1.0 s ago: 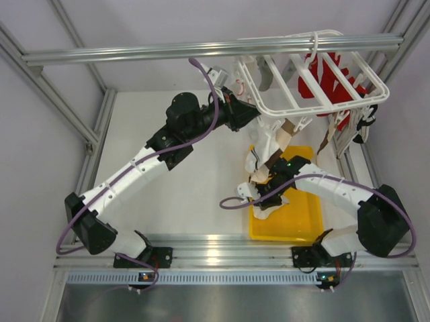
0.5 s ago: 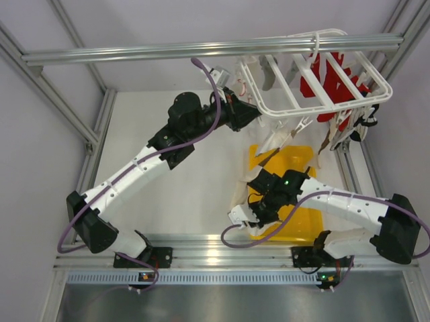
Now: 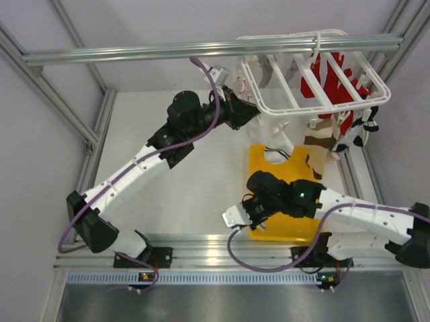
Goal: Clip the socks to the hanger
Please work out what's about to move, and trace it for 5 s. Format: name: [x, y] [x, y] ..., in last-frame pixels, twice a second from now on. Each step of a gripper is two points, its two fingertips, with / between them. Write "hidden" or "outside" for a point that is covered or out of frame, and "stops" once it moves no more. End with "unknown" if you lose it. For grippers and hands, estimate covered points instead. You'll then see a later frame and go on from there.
white sock with black stripes: [257, 223] [255, 167] [264, 151] [263, 149] [259, 149] [259, 149] [260, 149] [261, 147] [261, 146] [261, 146] [260, 143]
robot's left gripper: [260, 107]/[260, 108] [259, 107]/[260, 108] [260, 112]/[261, 112] [260, 115]/[261, 115] [260, 115]/[261, 115] [261, 116]/[262, 116] [262, 117]/[262, 117] [262, 117]/[263, 118] [262, 117]/[263, 118] [259, 116]/[265, 121] [238, 108]/[250, 117]
robot's right gripper: [240, 218]/[240, 217] [260, 150]/[261, 150] [268, 141]/[268, 140] [263, 136]/[264, 135] [258, 141]/[259, 140] [258, 141]/[259, 140] [257, 141]/[258, 140] [260, 138]/[260, 137] [260, 135]/[260, 134] [260, 135]/[260, 134] [263, 134]/[264, 133]

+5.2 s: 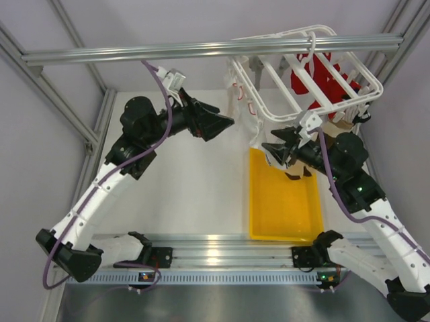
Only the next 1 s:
white sock with black stripes: [260, 140] [256, 139] [249, 130]
robot's left gripper: [219, 109]/[233, 119] [180, 130]/[201, 139] [140, 160]/[166, 169]
robot's right gripper: [263, 142]/[271, 131] [281, 174]/[302, 152] [295, 181]/[319, 163]

